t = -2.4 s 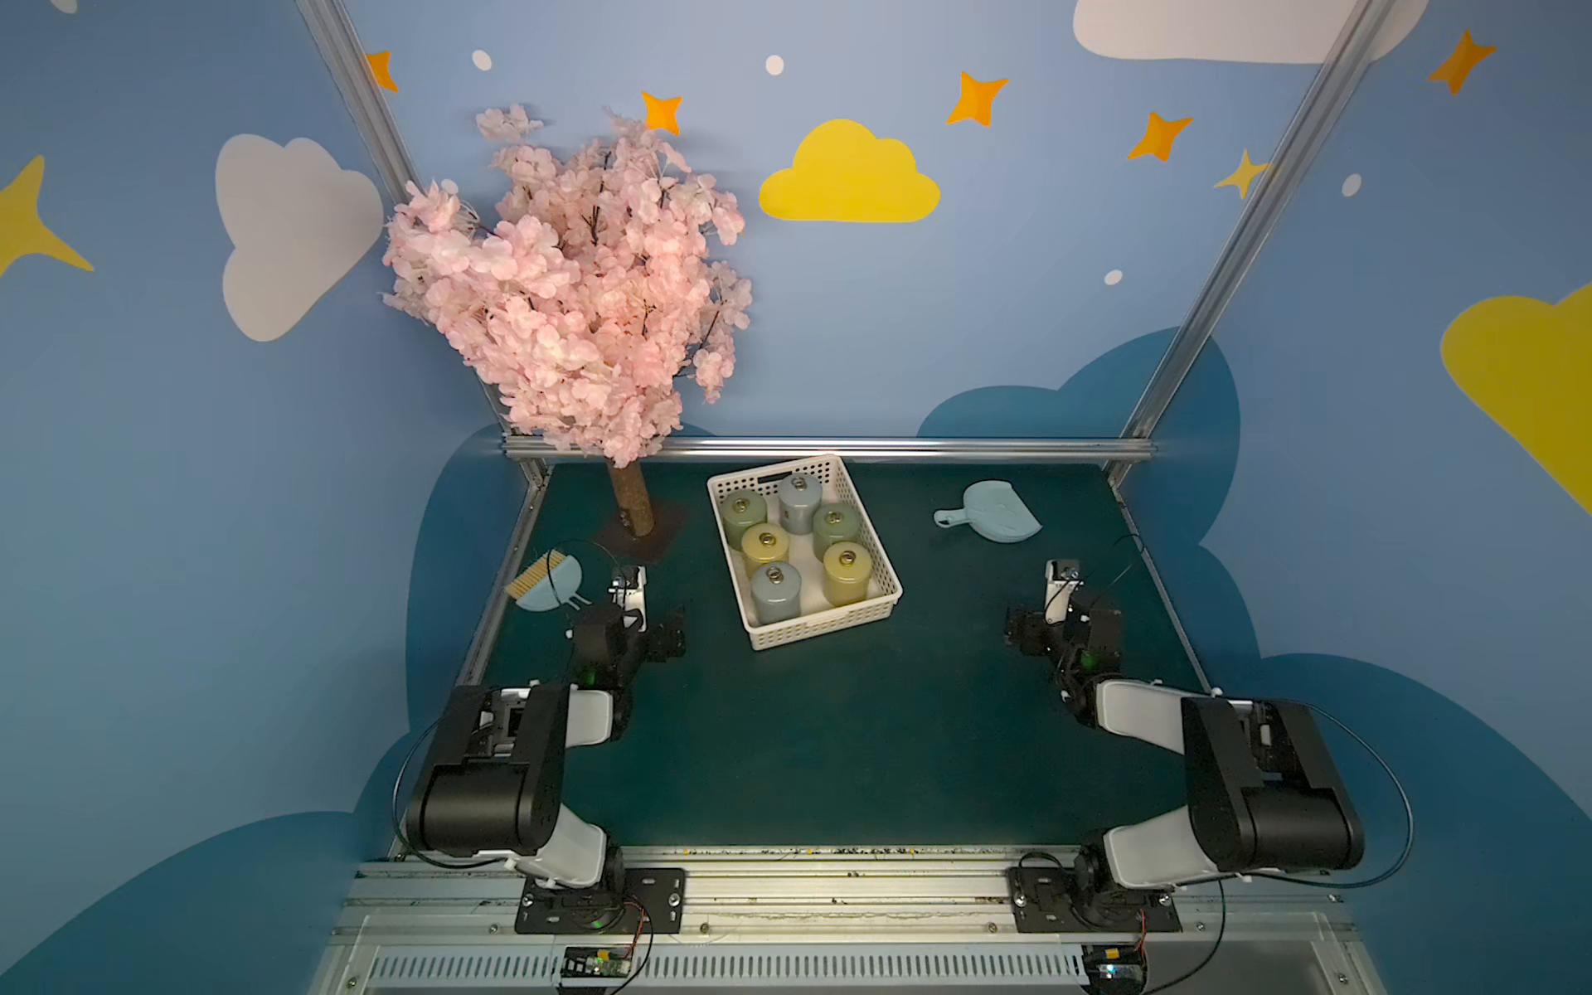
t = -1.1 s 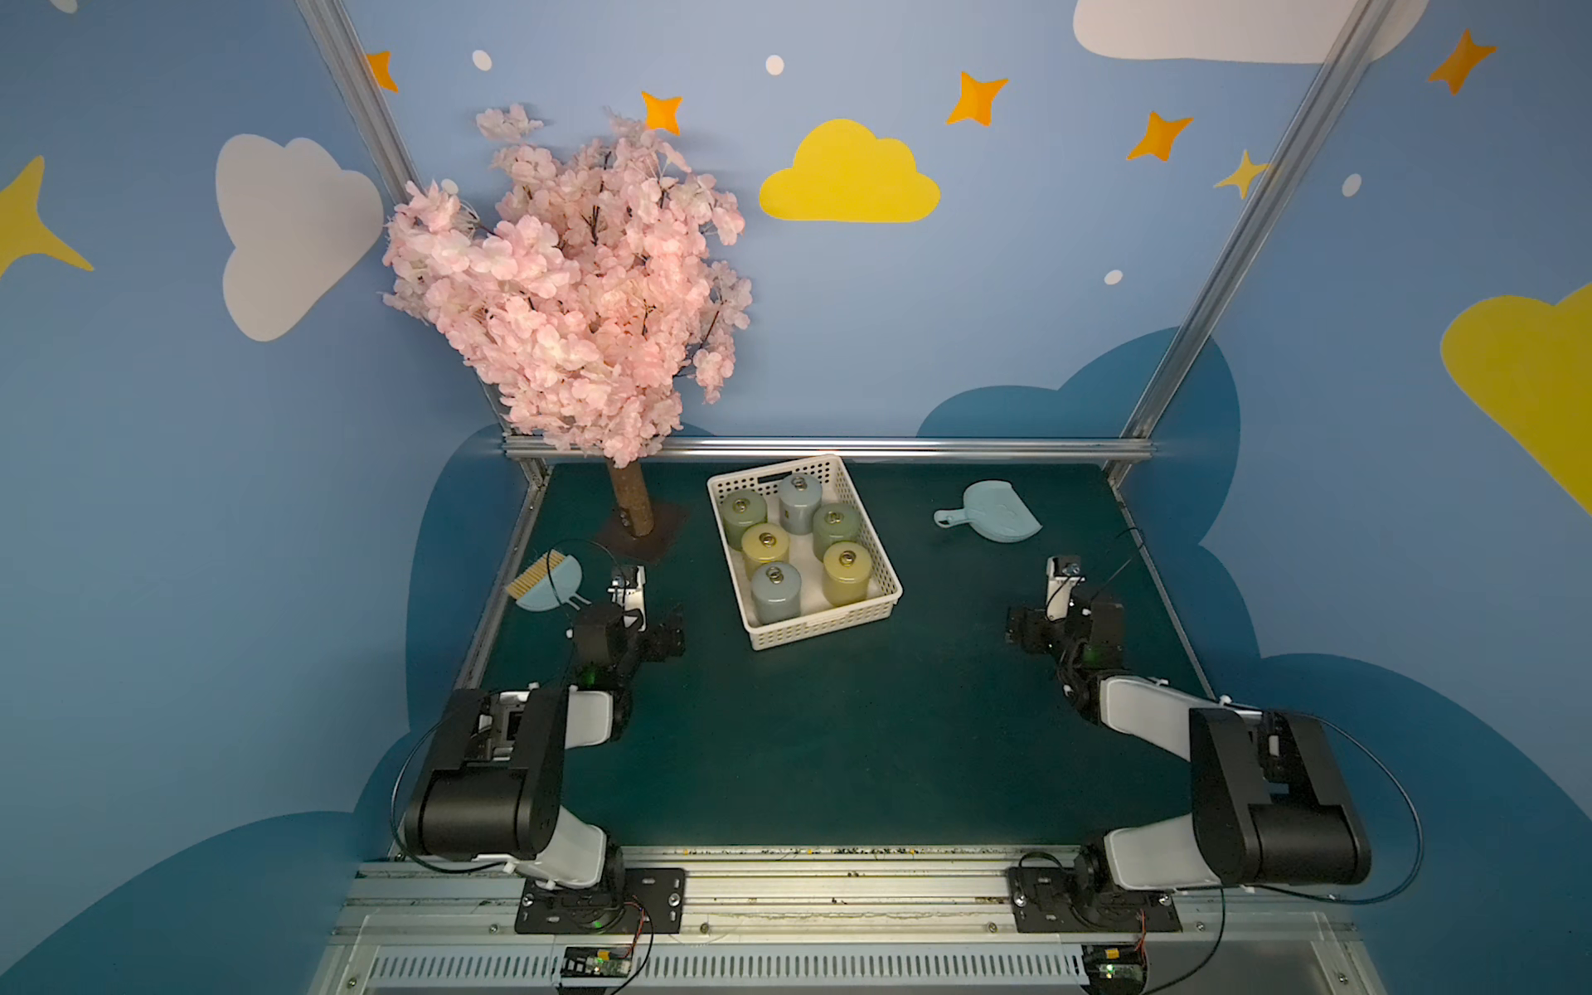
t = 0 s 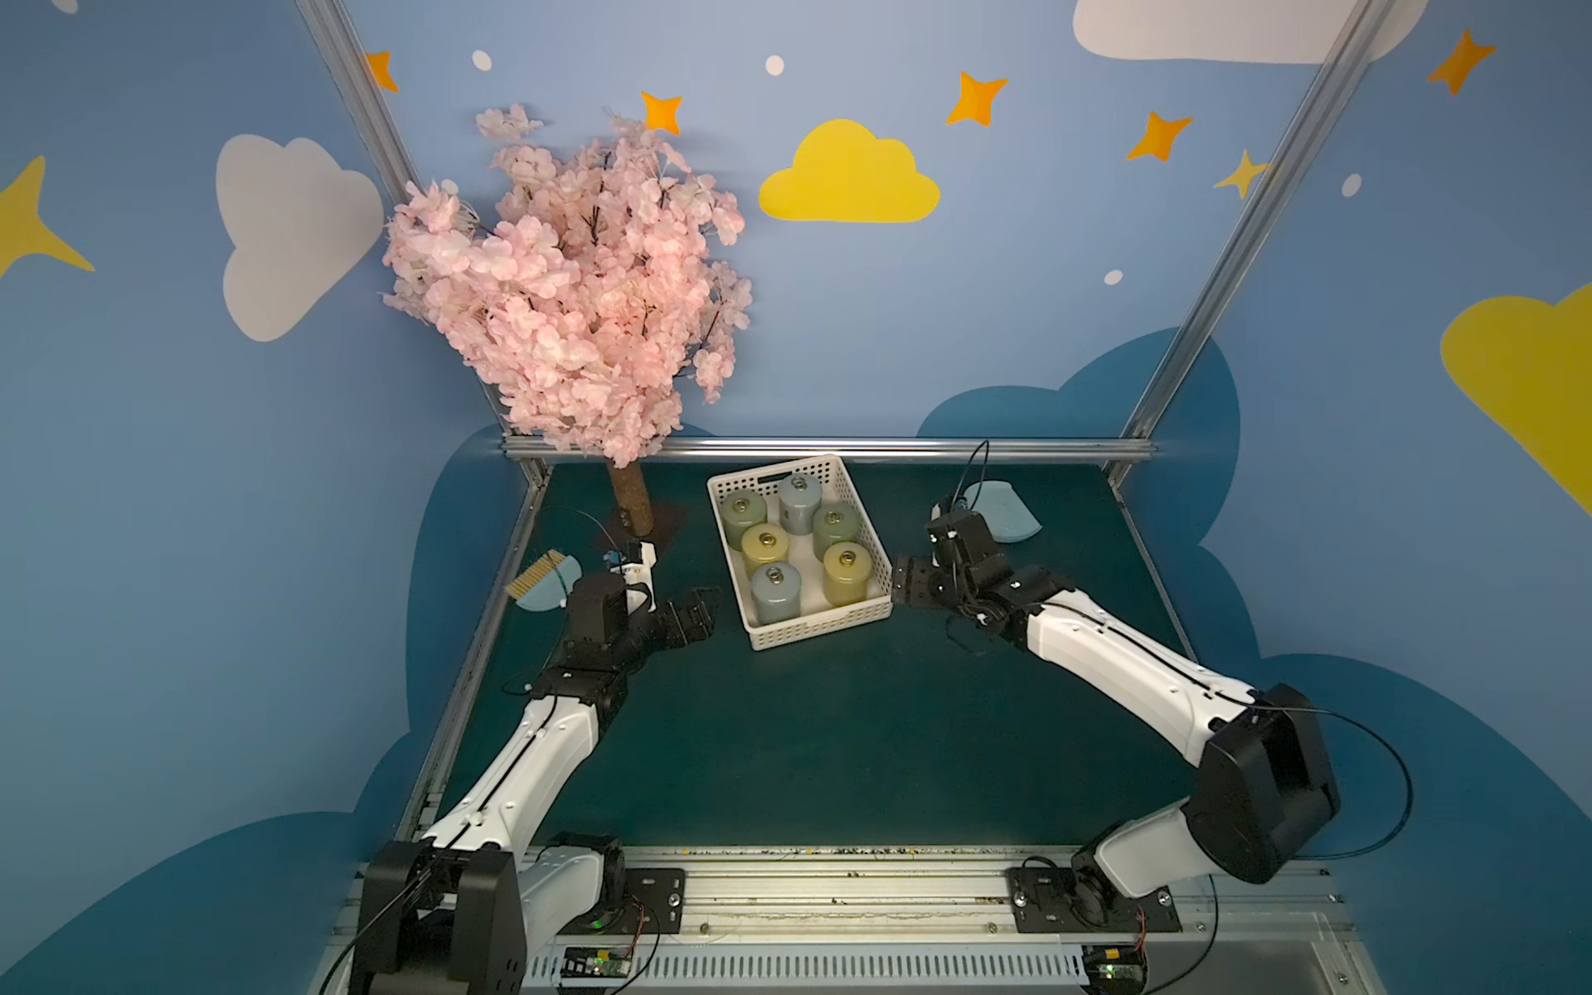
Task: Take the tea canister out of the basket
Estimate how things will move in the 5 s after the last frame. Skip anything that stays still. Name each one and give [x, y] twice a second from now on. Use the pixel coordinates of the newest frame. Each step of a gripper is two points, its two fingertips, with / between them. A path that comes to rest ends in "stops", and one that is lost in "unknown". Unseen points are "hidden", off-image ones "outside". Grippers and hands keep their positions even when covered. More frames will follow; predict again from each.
white plastic basket: [803, 550] [803, 550] [803, 550] [803, 550] [837, 576] [862, 598] [863, 599] [863, 599] [863, 599] [865, 601] [873, 611]
blue-grey tea canister: [776, 592] [776, 592] [776, 592] [776, 592] [808, 622] [835, 646] [836, 647] [836, 647] [836, 647] [841, 649] [866, 661]
yellow tea canister: [764, 550] [764, 550] [764, 550] [764, 550] [795, 578] [822, 601] [823, 602] [823, 602] [823, 602] [826, 605] [840, 619]
green tea canister: [744, 517] [744, 517] [744, 517] [744, 517] [774, 541] [795, 561] [796, 562] [796, 562] [796, 562] [797, 566] [803, 583]
blue-grey tea canister: [799, 502] [799, 502] [799, 502] [799, 502] [828, 526] [850, 544] [851, 545] stops
green tea canister: [836, 527] [836, 527] [836, 527] [836, 527] [866, 554] [890, 574] [891, 575] stops
yellow tea canister: [846, 572] [846, 572] [846, 572] [846, 572] [879, 600] [907, 621] [908, 622] [908, 622] [908, 622] [911, 622] [926, 624]
robot's left gripper: [668, 601]/[716, 592] [693, 607]/[738, 598] [691, 605]/[737, 596] [687, 605]/[733, 596] [688, 597]/[735, 590] [708, 571]/[755, 567] [732, 542]/[774, 536] [746, 526]/[785, 519] [765, 515]/[796, 510] [767, 519]/[796, 516] [766, 546]/[796, 544]
robot's right gripper: [896, 572]/[950, 576] [900, 562]/[931, 561] [884, 570]/[900, 566] [882, 570]/[884, 570] [914, 598]/[916, 597] [948, 620]/[950, 620] [940, 614]/[973, 608] [944, 610]/[999, 613] [935, 634]/[988, 649] stops

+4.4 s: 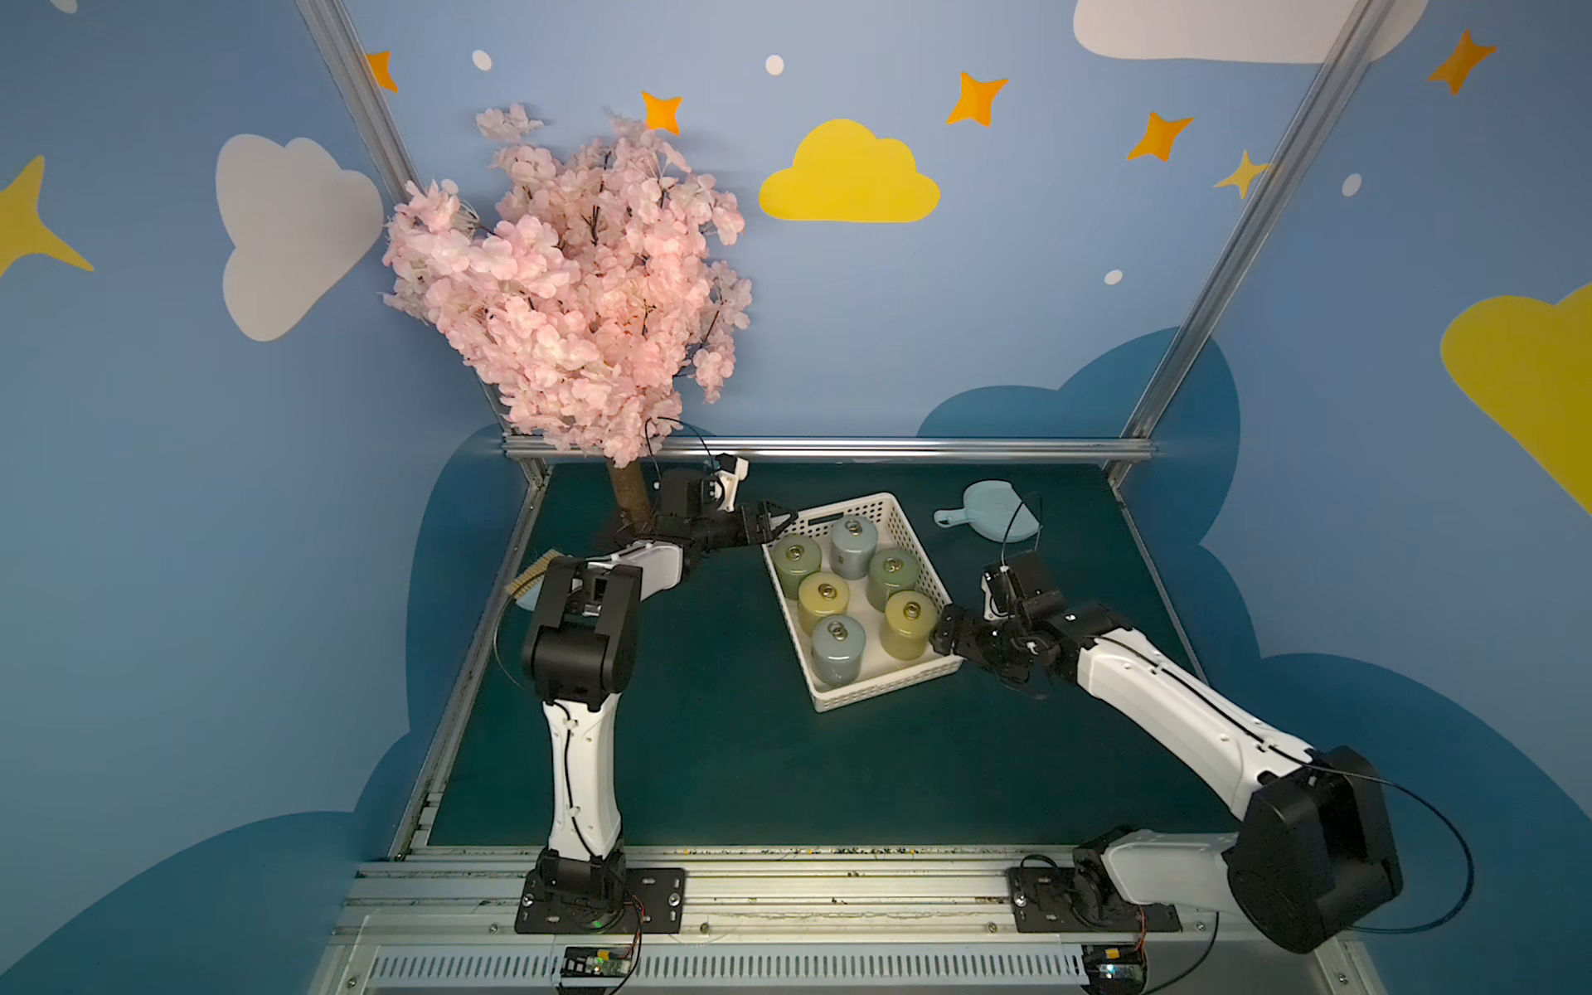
white plastic basket: [863, 599] [871, 609] [883, 618] [894, 624] [900, 627] [887, 622] [866, 615] [842, 606] stops
blue-grey tea canister: [836, 647] [861, 659] [890, 666] [914, 672] [924, 674] [921, 667] [909, 655] [892, 638] [889, 628] stops
yellow tea canister: [823, 602] [836, 617] [855, 629] [872, 639] [880, 644] [872, 643] [857, 638] [838, 629] stops
green tea canister: [796, 562] [801, 580] [813, 598] [825, 613] [828, 621] [818, 626] [801, 629] [783, 629] stops
blue-grey tea canister: [851, 545] [853, 555] [856, 563] [858, 571] [856, 574] [841, 576] [816, 577] [785, 575] stops
green tea canister: [891, 575] [898, 582] [906, 585] [913, 587] [913, 587] [897, 583] [871, 576] [838, 566] [827, 563] stops
yellow tea canister: [908, 622] [923, 624] [941, 623] [955, 622] [957, 618] [944, 607] [921, 593] [891, 577] [880, 571] stops
robot's left gripper: [767, 517]/[796, 514] [766, 540]/[795, 537] [772, 569]/[804, 569] [779, 585]/[813, 587] [781, 596]/[815, 597] [775, 606]/[810, 603] [753, 612]/[792, 603] [733, 612]/[772, 599] [730, 619]/[769, 605] [733, 623]/[773, 609] [713, 618]/[757, 604]
robot's right gripper: [933, 636]/[985, 656] [936, 635]/[983, 656] [952, 644]/[994, 665] [975, 657]/[1001, 669] [989, 661]/[997, 665] [985, 650]/[992, 653] [961, 625]/[966, 626] [933, 600]/[939, 601] [925, 587]/[930, 588] [924, 583]/[931, 584] [914, 579]/[953, 582]

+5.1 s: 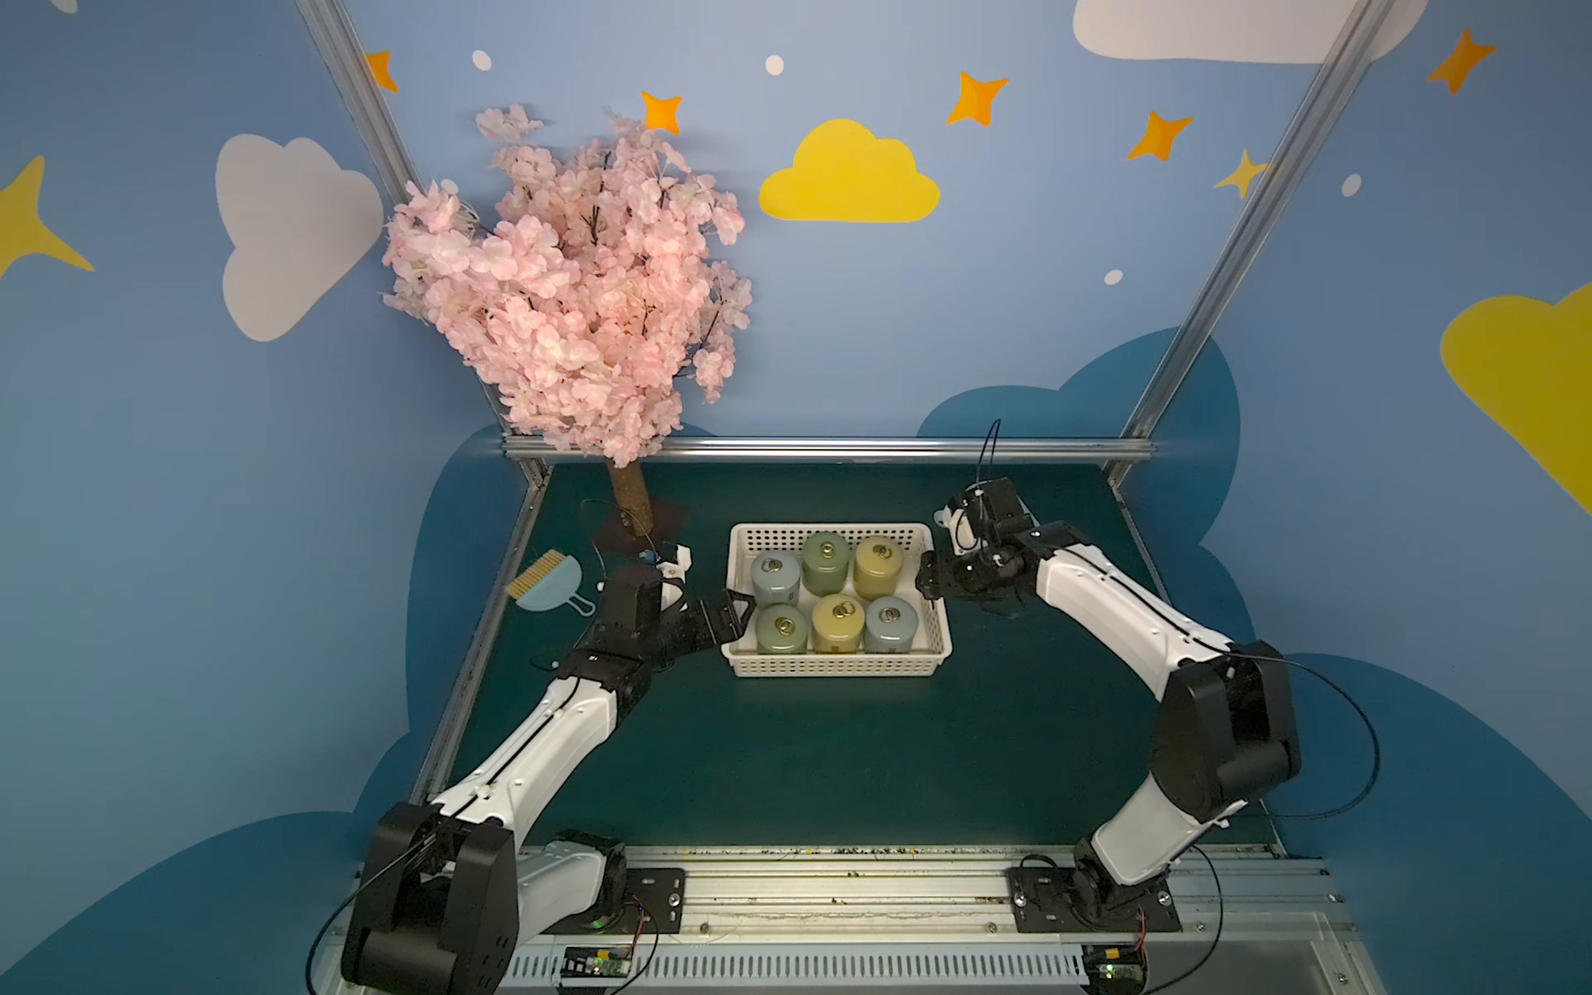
blue-grey tea canister: [891, 624] [891, 624] [891, 624] [891, 624] [891, 624] [891, 624] [898, 617] [903, 614] [898, 665] [893, 716] [888, 766]
robot's left gripper: [707, 614]/[752, 601] [688, 623]/[739, 619] [673, 638]/[726, 638] [669, 635]/[722, 636] stops
robot's right gripper: [916, 584]/[958, 584] [893, 616]/[937, 593] [874, 627]/[913, 598] [868, 636]/[907, 605] [871, 642]/[905, 615] [872, 641]/[906, 614] [878, 620]/[915, 593] [886, 618]/[925, 590] [874, 675]/[914, 641] [870, 734]/[913, 698] [870, 776]/[915, 742]

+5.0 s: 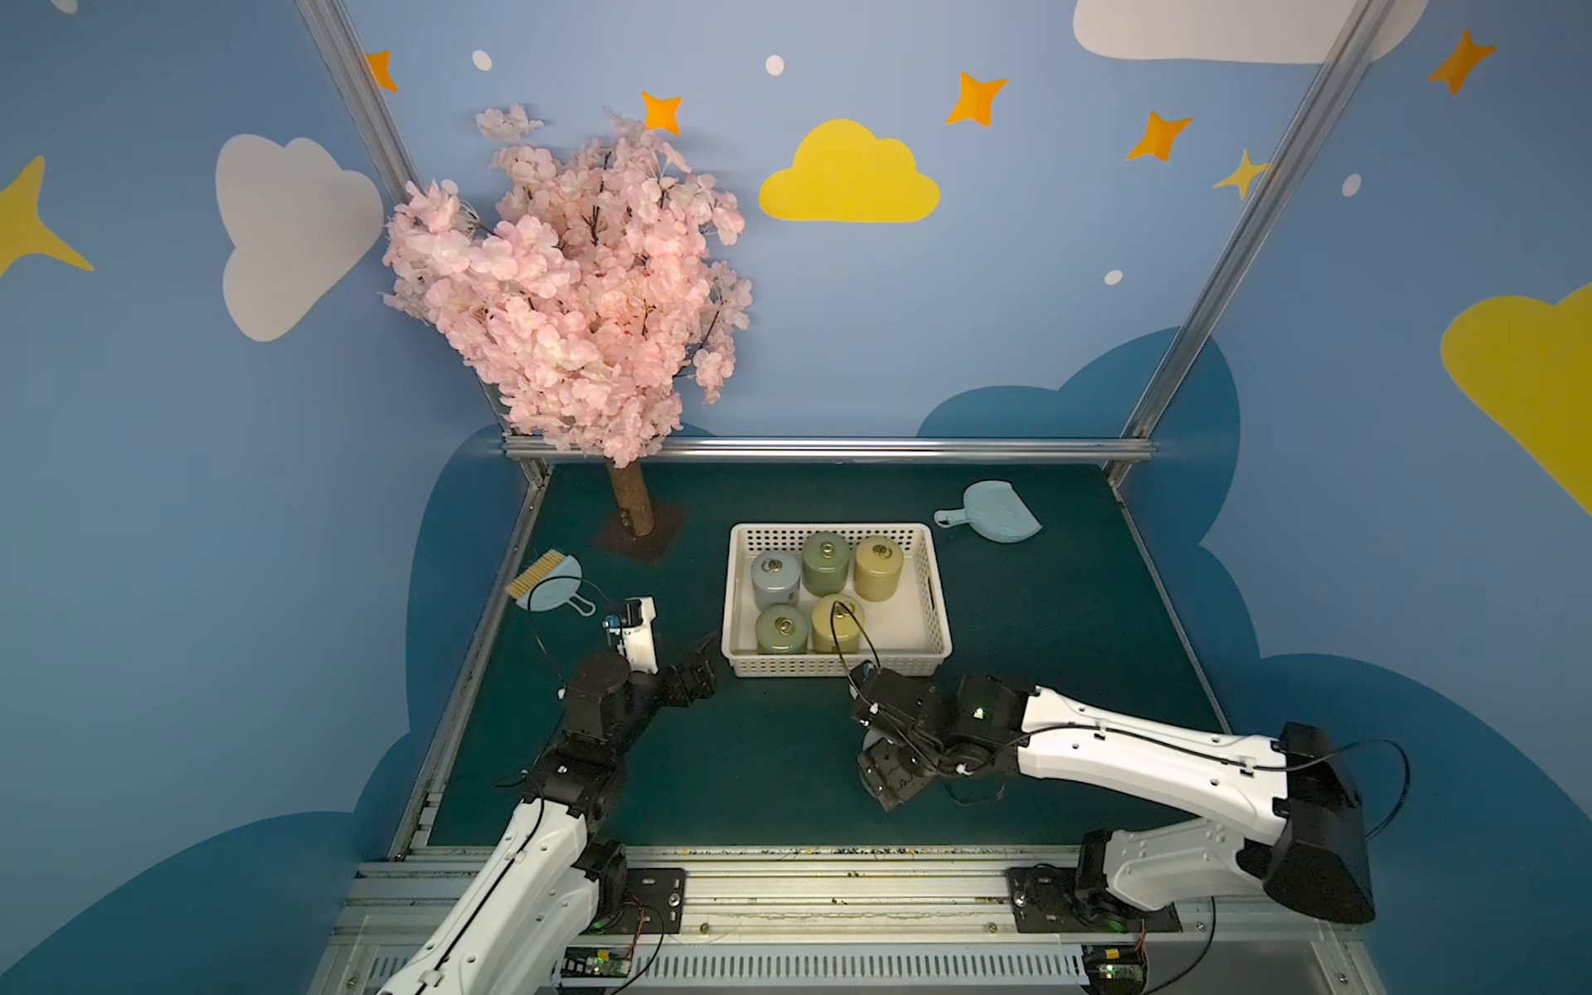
blue-grey tea canister: [888, 766] [913, 784] [929, 794] stops
robot's right gripper: [870, 776]/[915, 742] [894, 790]/[942, 762] [905, 806]/[954, 780] [906, 809]/[956, 784] [902, 806]/[961, 778] [894, 757]/[951, 722] [889, 689]/[940, 653] [854, 652]/[900, 617] [833, 629]/[876, 595] [822, 635]/[862, 602] [819, 640]/[857, 607]

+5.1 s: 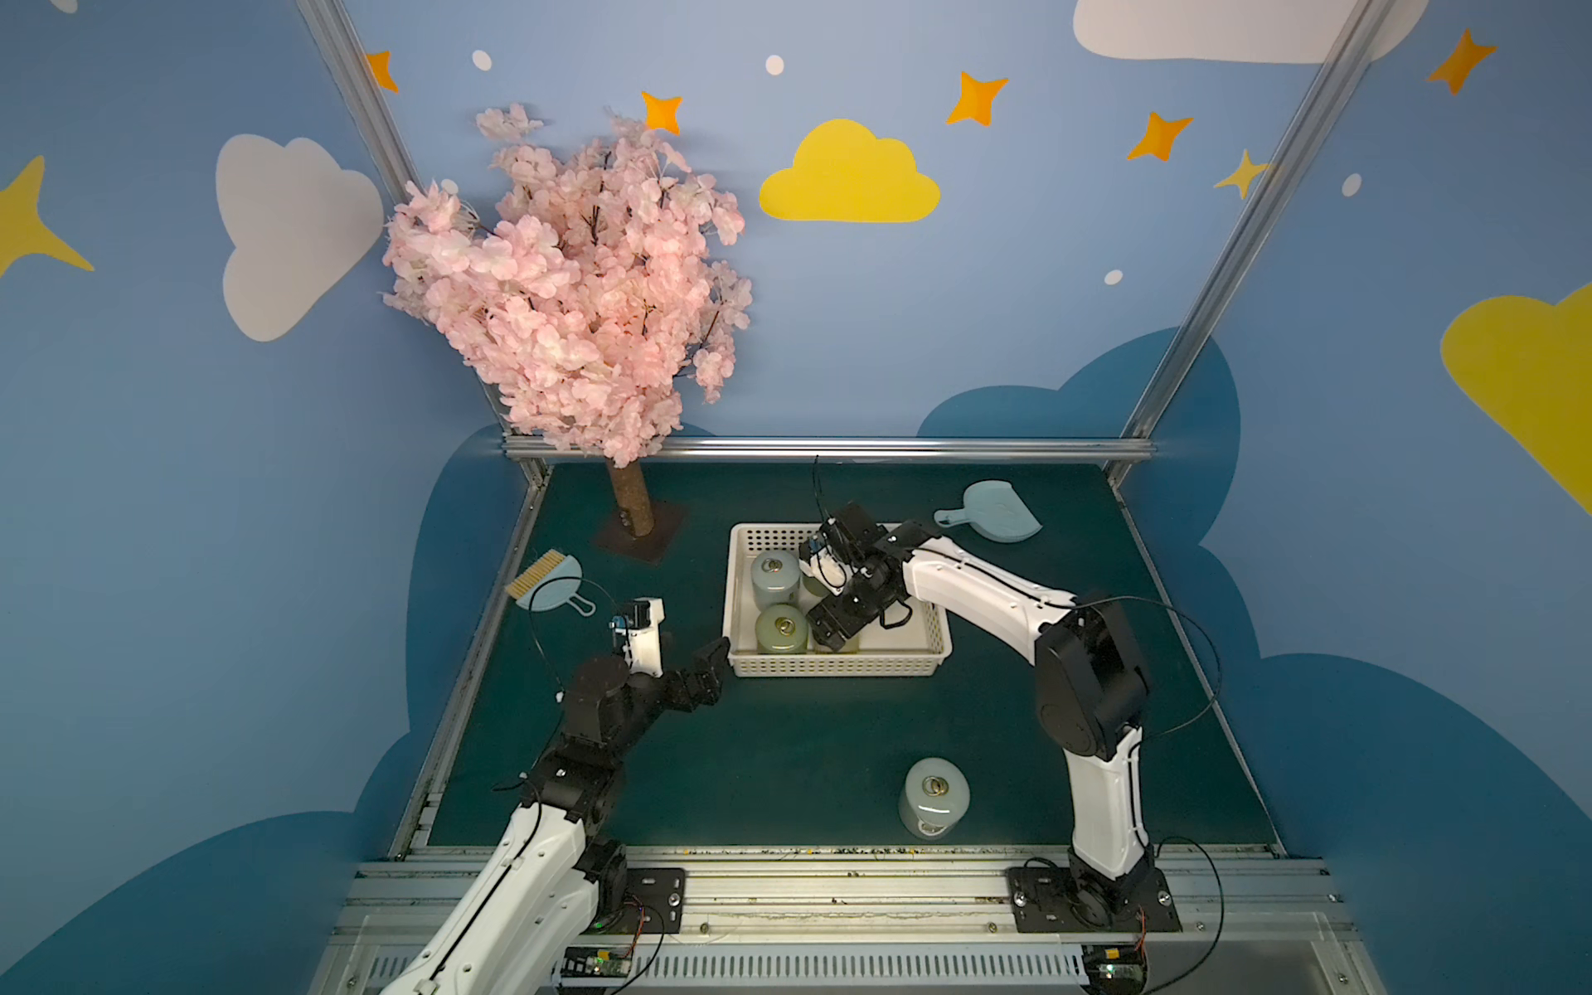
yellow tea canister: [836, 624] [836, 624] [840, 615] [845, 606] [851, 612] [858, 622] [859, 679] [865, 735] [866, 768] [862, 779] [858, 789]
robot's right gripper: [819, 638]/[856, 607] [819, 633]/[852, 606] [823, 634]/[857, 607] [829, 611]/[865, 583] [837, 607]/[874, 577] [840, 626]/[878, 594] [840, 686]/[878, 649] [850, 750]/[886, 708] [850, 790]/[884, 743] [843, 806]/[878, 759] [840, 808]/[875, 763]

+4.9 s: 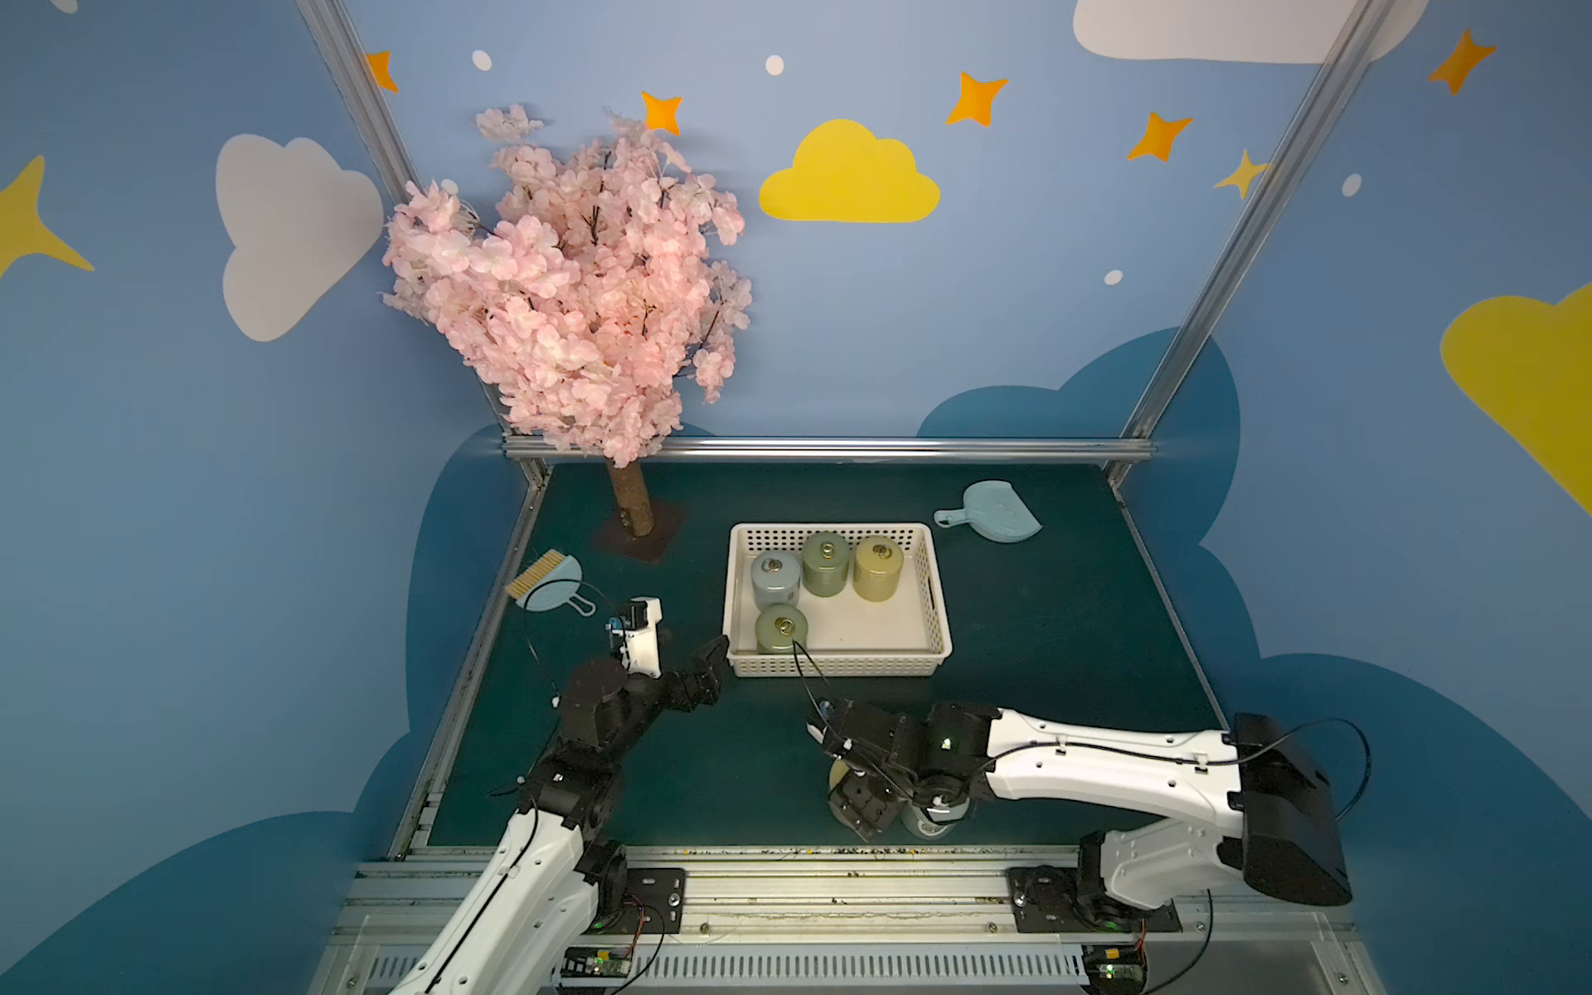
robot's left gripper: [669, 632]/[724, 640] [669, 632]/[724, 640] [669, 633]/[724, 640] [681, 610]/[737, 617] [719, 597]/[775, 604] [747, 612]/[804, 624] [751, 619]/[807, 634] [756, 625]/[809, 642] [758, 626]/[806, 642] stops
robot's right gripper: [841, 808]/[876, 762] [839, 810]/[873, 765] [833, 811]/[875, 757] [857, 736]/[905, 694] [922, 698]/[977, 671] [936, 693]/[994, 671] stops

